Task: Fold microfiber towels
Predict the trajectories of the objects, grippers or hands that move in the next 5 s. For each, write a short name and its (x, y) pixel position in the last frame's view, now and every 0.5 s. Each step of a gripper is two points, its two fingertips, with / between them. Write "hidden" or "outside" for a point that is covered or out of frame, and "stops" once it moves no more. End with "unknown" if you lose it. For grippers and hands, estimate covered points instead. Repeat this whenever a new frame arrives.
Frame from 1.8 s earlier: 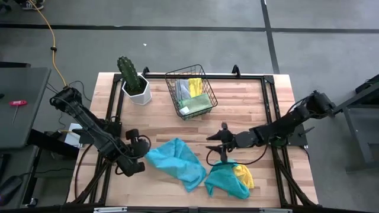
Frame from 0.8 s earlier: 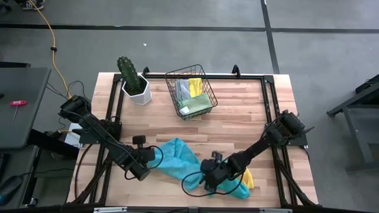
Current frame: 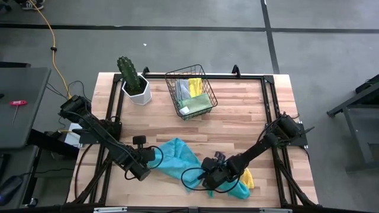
light blue microfiber towel: (178, 163) (178, 162) (185, 152) (181, 126) (181, 119) (183, 115) (184, 112) (185, 123) (186, 145) (185, 151) (184, 154)
robot's left gripper: (148, 155)/(148, 155) (150, 153)/(150, 153) (154, 134)/(154, 134) (149, 117)/(149, 117) (144, 108)/(144, 108) (145, 111)/(145, 111) (144, 100)/(144, 100) (147, 114)/(147, 114) (151, 160)/(151, 160) (150, 165)/(150, 168) (149, 163)/(149, 171)
robot's right gripper: (203, 173)/(206, 167) (206, 166)/(206, 166) (213, 144)/(213, 144) (218, 122)/(218, 122) (222, 117)/(222, 117) (225, 114)/(225, 114) (231, 109)/(231, 109) (229, 124)/(229, 124) (222, 158)/(222, 158) (224, 163)/(224, 162) (224, 157)/(226, 149)

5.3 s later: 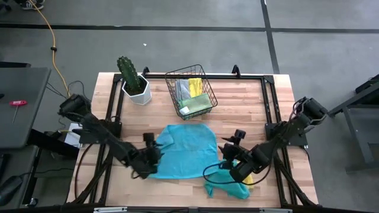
robot's left gripper: (163, 146)/(163, 153) (171, 138)/(171, 145) (170, 130)/(171, 137) (154, 120)/(155, 126) (136, 114)/(139, 120) (153, 139)/(154, 146) (163, 147)/(162, 154) (156, 139)/(157, 145) stops
robot's right gripper: (219, 146)/(222, 138) (218, 143)/(221, 135) (217, 143)/(221, 136) (217, 144)/(221, 136) (217, 143)/(220, 135) (224, 132)/(229, 127) (215, 137)/(219, 134) (211, 136)/(215, 135) (205, 135)/(208, 133) (201, 145)/(203, 143) (222, 135)/(225, 131)

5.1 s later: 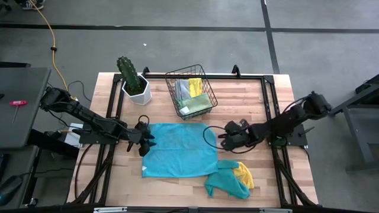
robot's right gripper: (224, 134)/(228, 130) (211, 132)/(212, 131) (195, 150)/(195, 150) (191, 150)/(191, 147) (186, 148)/(191, 141) (185, 154)/(189, 148) (186, 152)/(191, 147) (185, 152)/(189, 148) (184, 149)/(189, 145) (185, 145)/(189, 142) (186, 146)/(188, 144)

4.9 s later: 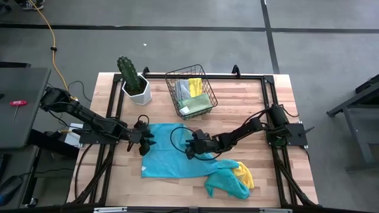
light blue microfiber towel: (178, 153) (178, 153) (178, 153) (178, 153) (178, 153) (178, 152) (178, 151) (178, 146) (178, 136) (178, 131) (181, 132)
robot's left gripper: (154, 137)/(156, 143) (154, 137)/(156, 143) (158, 132)/(160, 138) (144, 122)/(149, 126) (144, 122)/(149, 126) (148, 124)/(150, 126) (145, 122)/(145, 122) (149, 122)/(150, 122) (144, 108)/(144, 108) (141, 102)/(141, 102) (144, 112)/(144, 112)
robot's right gripper: (186, 146)/(188, 144) (188, 141)/(188, 141) (201, 140)/(201, 140) (203, 141)/(203, 141) (203, 141)/(203, 141) (203, 142)/(203, 142) (206, 139)/(206, 139) (212, 130)/(212, 130) (213, 116)/(213, 116) (214, 109)/(214, 109) (214, 119)/(214, 119)

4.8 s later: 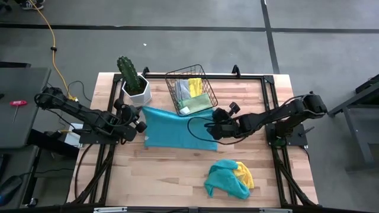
light blue microfiber towel: (179, 130) (182, 136) (184, 138) (181, 131) (181, 130) (182, 134) (183, 137) stops
robot's left gripper: (142, 106)/(142, 106) (146, 121)/(146, 121) (149, 123)/(149, 123) (146, 108)/(146, 108) (145, 105)/(145, 105) (148, 113)/(148, 113) (149, 123)/(149, 123) (148, 125)/(148, 125) (148, 130)/(149, 133) (147, 122)/(150, 126) (147, 118)/(149, 120)
robot's right gripper: (214, 112)/(214, 112) (218, 129)/(218, 129) (218, 136)/(218, 136) (215, 126)/(215, 126) (219, 123)/(219, 123) (219, 129)/(219, 129) (217, 137)/(217, 137) (215, 138)/(215, 138) (210, 142)/(214, 136) (217, 138)/(222, 131) (216, 138)/(221, 132)

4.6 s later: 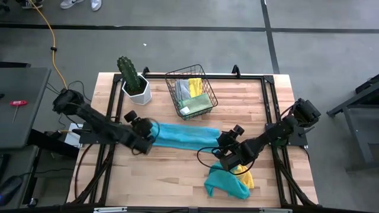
robot's left gripper: (146, 120)/(149, 124) (148, 117)/(149, 119) (151, 123)/(151, 123) (151, 134)/(151, 134) (152, 145)/(152, 145) (159, 150)/(159, 150) (161, 146)/(161, 146) (160, 145)/(160, 145) (160, 145)/(160, 145) (161, 132)/(161, 132) (157, 123)/(159, 127)
robot's right gripper: (217, 138)/(222, 132) (216, 138)/(221, 132) (216, 138)/(221, 132) (216, 138)/(221, 132) (222, 133)/(227, 127) (223, 140)/(225, 139) (218, 138)/(218, 138) (211, 143)/(211, 143) (215, 155)/(215, 155) (214, 143)/(214, 143) (213, 138)/(213, 138)

